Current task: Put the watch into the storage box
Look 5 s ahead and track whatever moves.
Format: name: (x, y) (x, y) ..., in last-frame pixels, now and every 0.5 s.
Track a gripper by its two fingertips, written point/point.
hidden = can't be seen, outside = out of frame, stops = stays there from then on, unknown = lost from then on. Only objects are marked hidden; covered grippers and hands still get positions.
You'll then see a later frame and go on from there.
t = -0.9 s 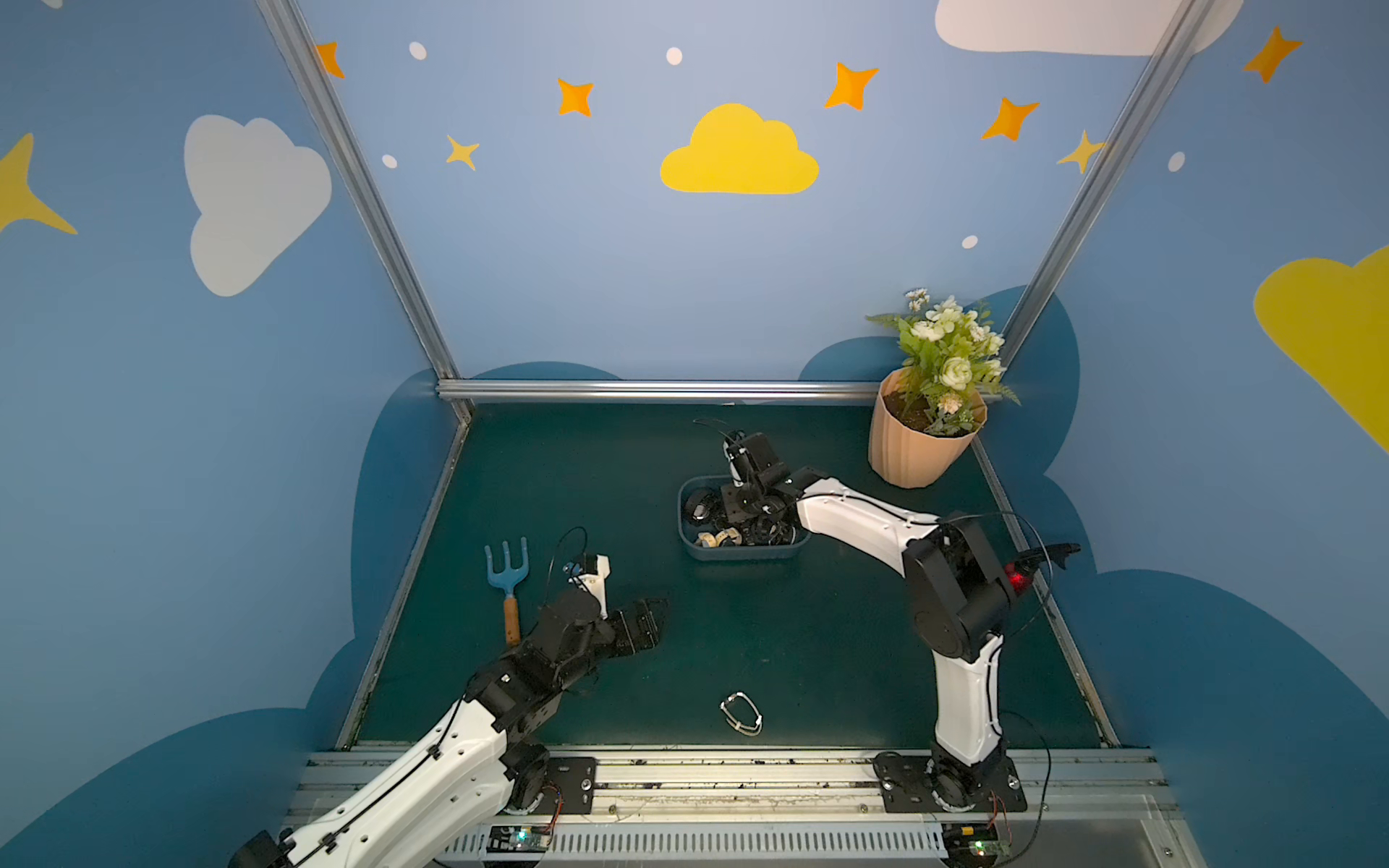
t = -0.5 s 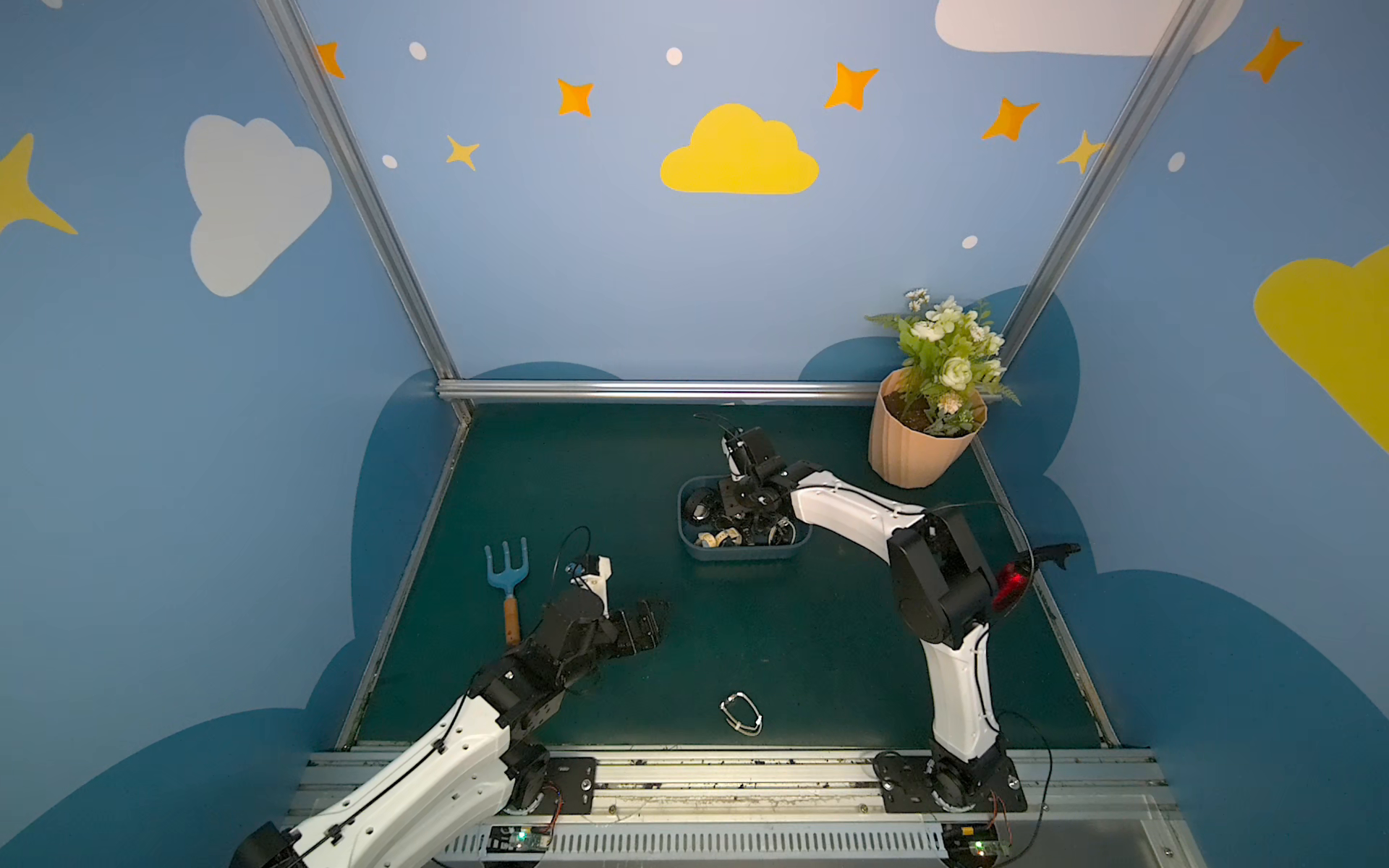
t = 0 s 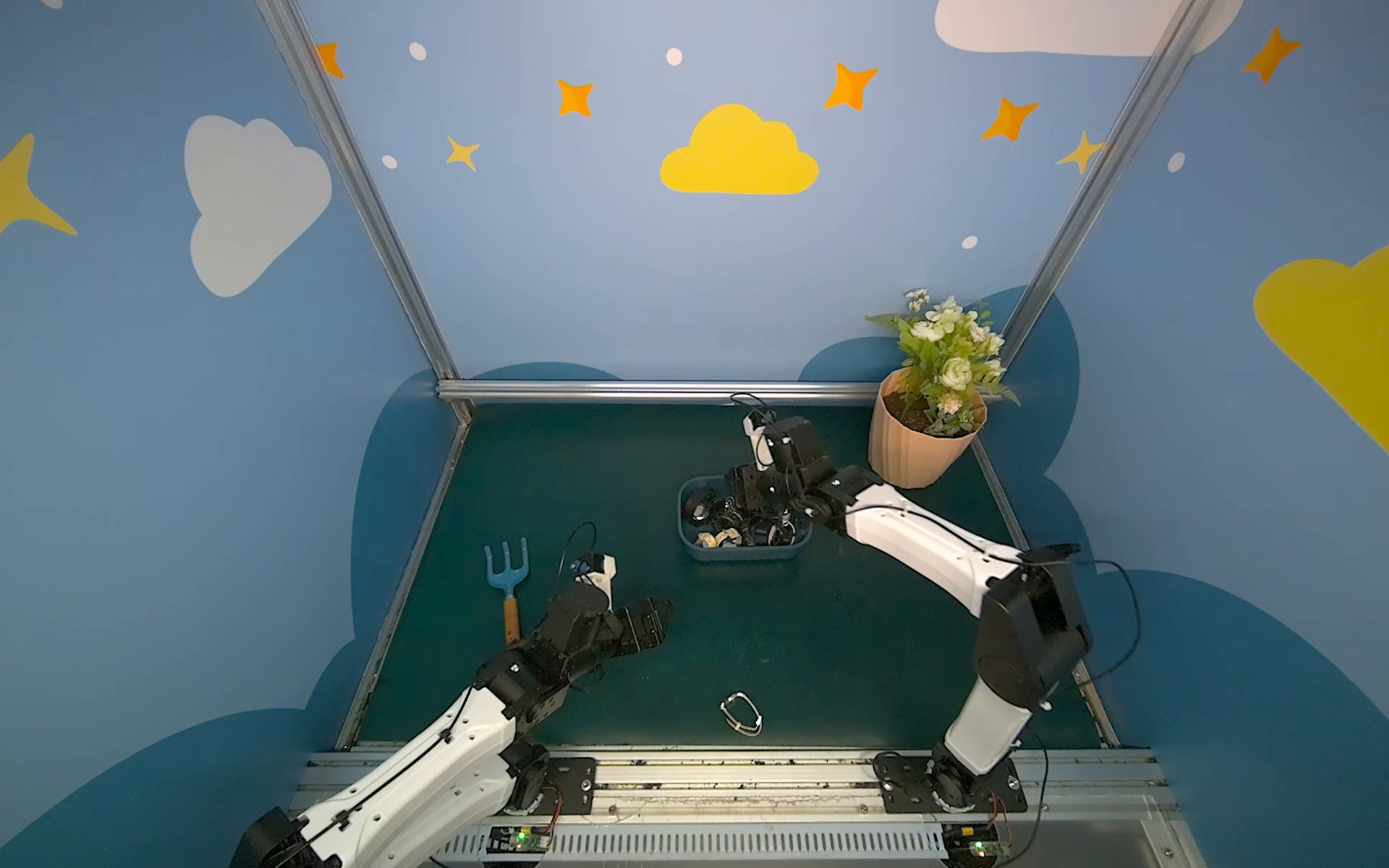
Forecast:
cream strap watch: (742, 714) (742, 714) (742, 714) hidden hidden hidden hidden hidden hidden (728, 523) (727, 521)
left gripper: (669, 636)/(666, 608) (690, 651)/(690, 625) (731, 701)/(736, 673) (769, 724)/(772, 693) (787, 727)/(788, 700) (790, 711)/(790, 690) (776, 662)/(778, 644) (748, 554)/(750, 538) (737, 529)/(742, 516) (732, 522)/(747, 508) (737, 513)/(740, 486)
right gripper: (734, 503)/(729, 475) (781, 575)/(775, 542) (810, 601)/(805, 569) (819, 614)/(814, 581) (824, 620)/(819, 587) (826, 621)/(822, 588) (827, 622)/(823, 588) (825, 619)/(821, 585) (822, 611)/(818, 578) (820, 601)/(818, 567) (824, 594)/(822, 559)

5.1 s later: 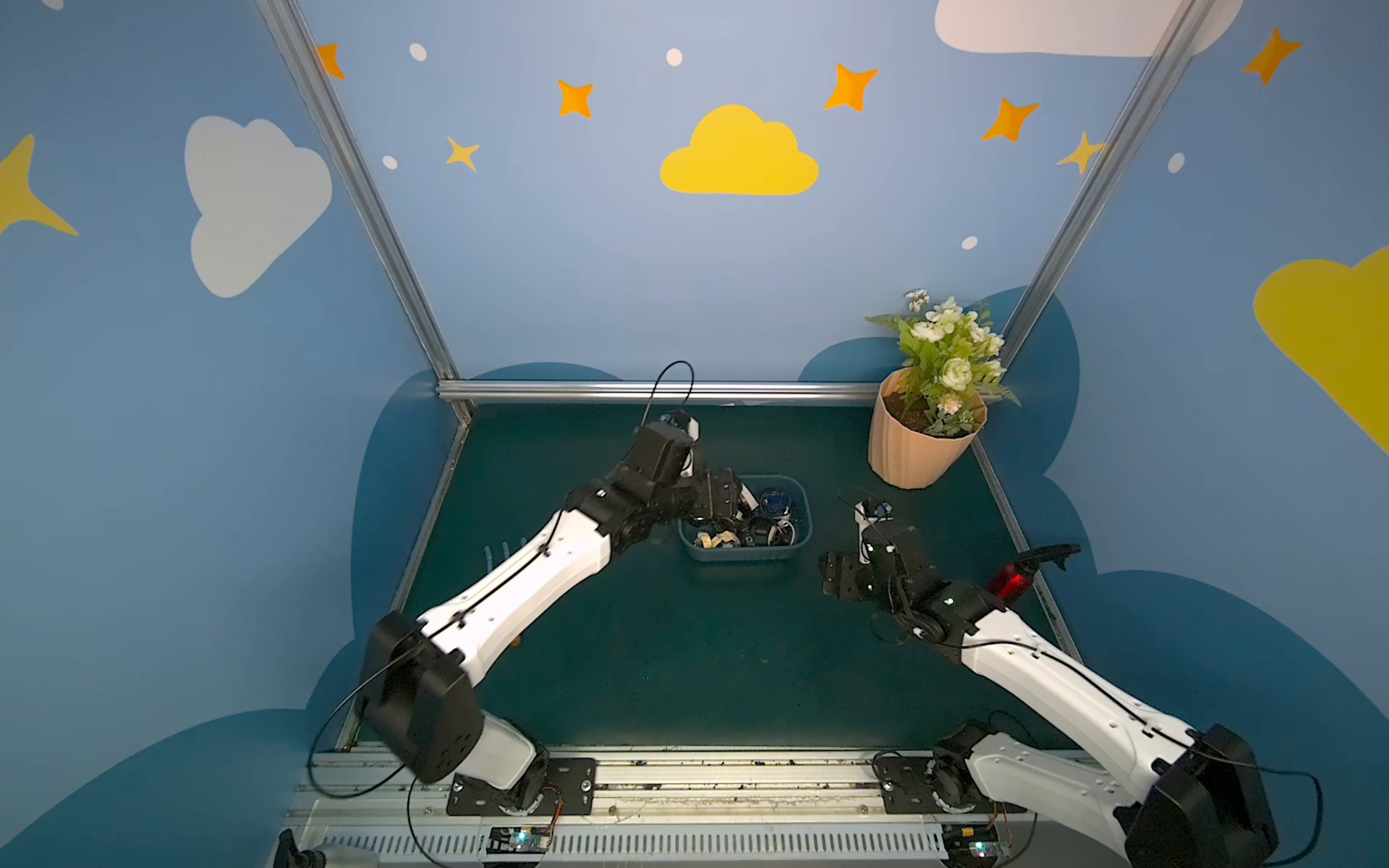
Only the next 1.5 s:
left gripper: (738, 512)/(738, 482) (608, 595)/(595, 558) (589, 576)/(577, 547) (577, 555)/(566, 531)
right gripper: (825, 592)/(823, 558) (866, 592)/(862, 562) (878, 579)/(874, 550) (885, 571)/(881, 542)

